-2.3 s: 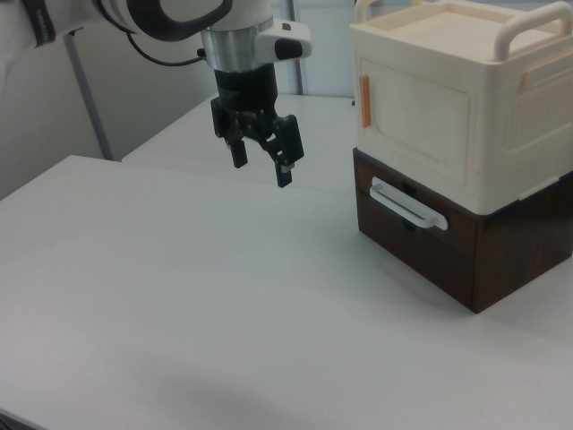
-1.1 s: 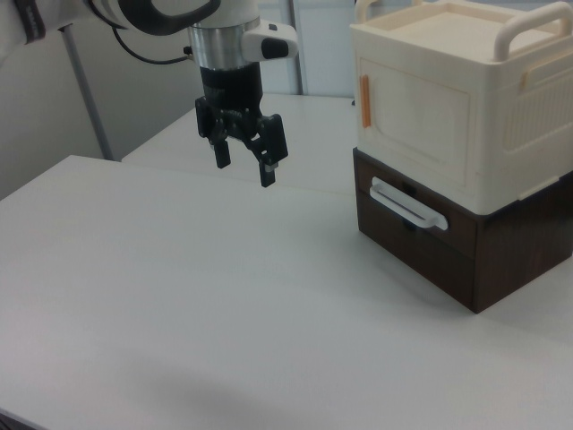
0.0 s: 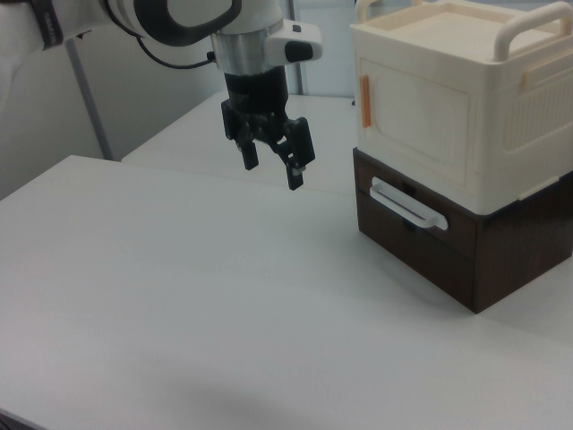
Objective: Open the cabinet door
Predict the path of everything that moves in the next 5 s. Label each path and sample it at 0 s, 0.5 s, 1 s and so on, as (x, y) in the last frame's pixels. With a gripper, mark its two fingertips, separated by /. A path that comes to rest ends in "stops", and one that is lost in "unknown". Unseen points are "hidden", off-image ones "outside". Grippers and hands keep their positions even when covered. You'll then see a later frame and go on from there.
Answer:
gripper: (296, 186)/(255, 168) (297, 180)/(257, 160) (329, 154)/(285, 140) (347, 95)/(304, 87) (355, 100)/(318, 88) (369, 115)/(337, 102) (387, 103)/(356, 90) (377, 100)/(359, 92) (367, 94)/(361, 92) (366, 89)/(363, 88) (365, 90)/(358, 87)

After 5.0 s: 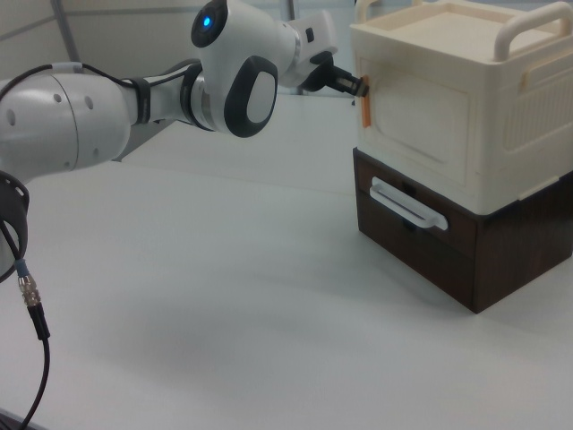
cream cabinet door with orange handle: (413, 120) (413, 120) (413, 120) (413, 120) (413, 120) (413, 120) (413, 120) (410, 122) (400, 129) (390, 137) (385, 142)
gripper: (366, 91)/(357, 87) (365, 95)/(352, 89) (375, 100)/(357, 93) (379, 106)/(360, 99) (372, 101)/(363, 98) (368, 99)/(363, 98) (367, 100)/(362, 98) (359, 104)/(354, 102) (333, 123)/(327, 121) (290, 173)/(259, 157) (268, 186)/(233, 167)

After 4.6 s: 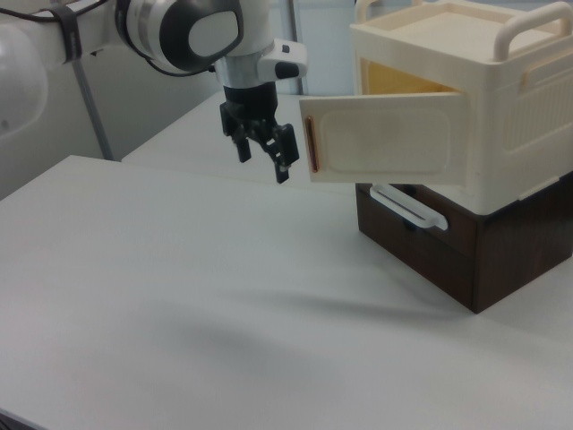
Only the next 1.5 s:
gripper: (283, 180)/(249, 161) (265, 183)/(229, 164) (263, 187)/(222, 173) (269, 189)/(227, 178)

